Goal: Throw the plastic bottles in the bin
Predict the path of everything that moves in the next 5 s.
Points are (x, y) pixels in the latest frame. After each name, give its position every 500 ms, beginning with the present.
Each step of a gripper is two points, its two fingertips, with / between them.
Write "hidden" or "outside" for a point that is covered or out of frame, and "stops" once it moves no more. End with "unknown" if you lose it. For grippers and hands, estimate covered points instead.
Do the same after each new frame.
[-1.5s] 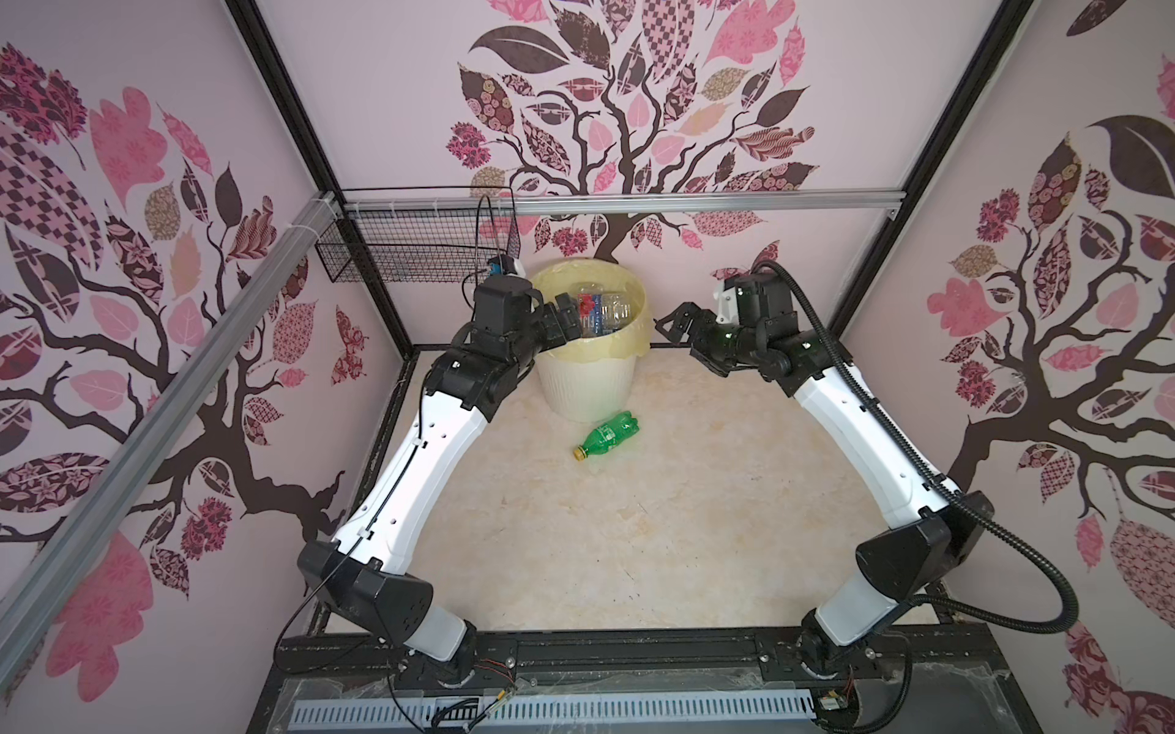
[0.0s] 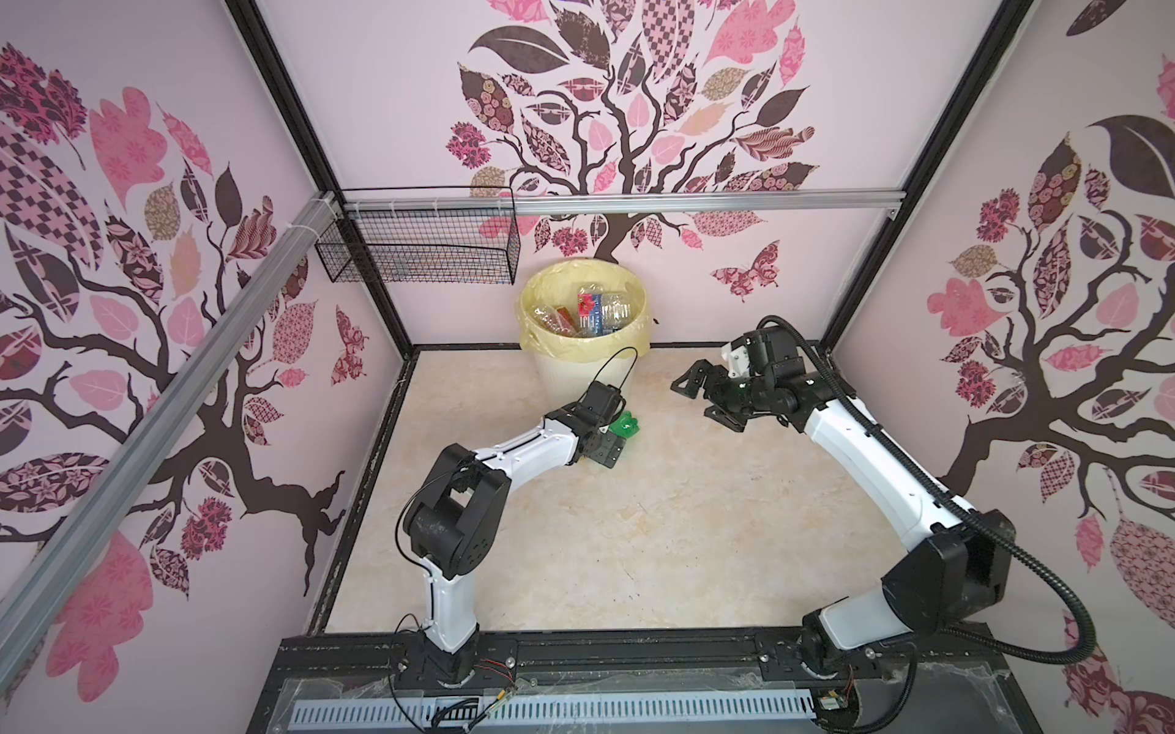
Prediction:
green plastic bottle: (608, 435) (611, 438) (615, 442) (616, 444) (615, 444) (615, 444) (612, 447) hidden (632, 417) (637, 419) (646, 417)
robot's left gripper: (575, 428)/(611, 447) (592, 437)/(617, 449) (607, 449)/(624, 455) (605, 456)/(623, 462) (603, 445)/(633, 445) (604, 455)/(635, 449) (601, 462)/(626, 458) (605, 471)/(618, 469) (618, 466)/(630, 465) (632, 461)/(644, 461) (643, 458)/(655, 458)
robot's right gripper: (672, 386)/(704, 412) (670, 379)/(702, 405) (668, 376)/(699, 402) (672, 409)/(704, 435) (676, 408)/(708, 433) (677, 412)/(709, 437) (677, 412)/(709, 437) (676, 411)/(709, 437) (675, 407)/(706, 433) (658, 399)/(687, 424) (647, 396)/(674, 418)

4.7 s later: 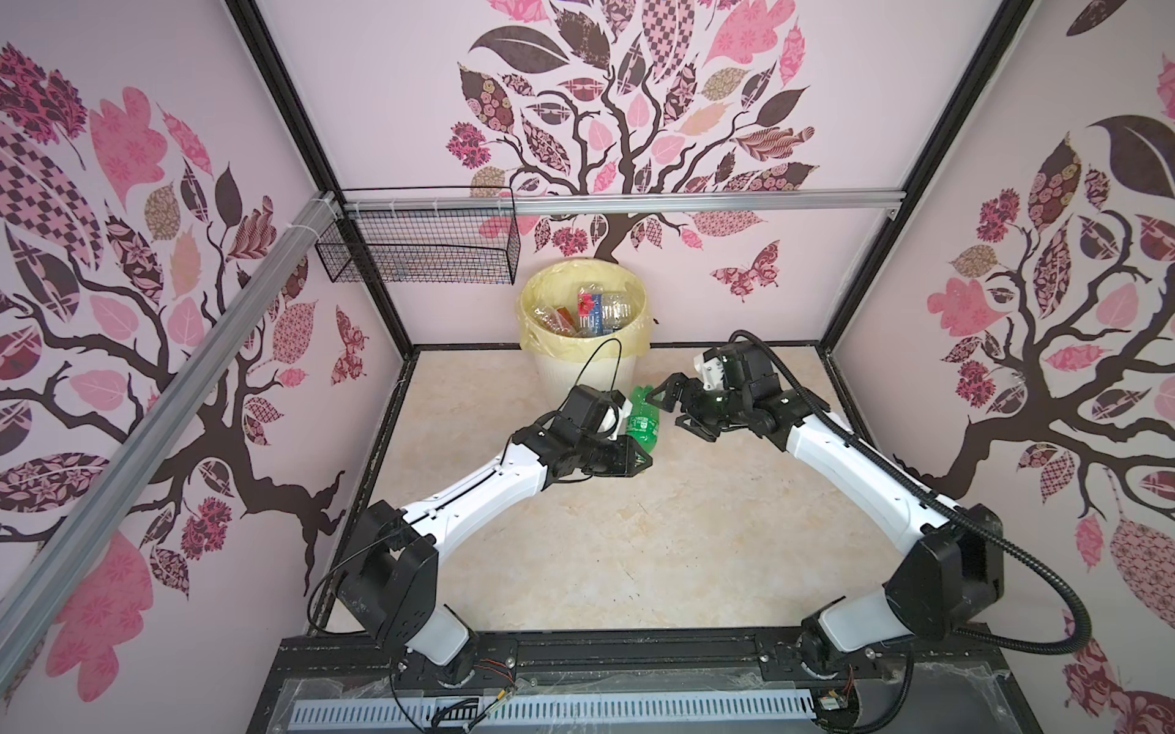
green plastic bottle: (643, 422) (647, 417) (649, 414) (641, 371) (649, 243) (606, 275) (569, 303) (572, 305) stops
robot's left gripper: (638, 463)/(649, 462) (646, 461)/(658, 460) (648, 459)/(660, 457) (617, 419)/(652, 414) (545, 354)/(592, 339) (520, 362)/(569, 344) (503, 364)/(554, 348) (417, 449)/(468, 429) (422, 480)/(467, 462) (436, 464)/(480, 451) (447, 456)/(490, 449)
robot's right gripper: (647, 397)/(676, 420) (644, 396)/(669, 416) (644, 400)/(660, 412) (637, 359)/(652, 369) (657, 217)/(670, 228) (592, 259)/(617, 280) (612, 241)/(642, 258) (721, 336)/(763, 349) (749, 456)/(795, 462) (756, 448)/(802, 455) (759, 435)/(805, 444)

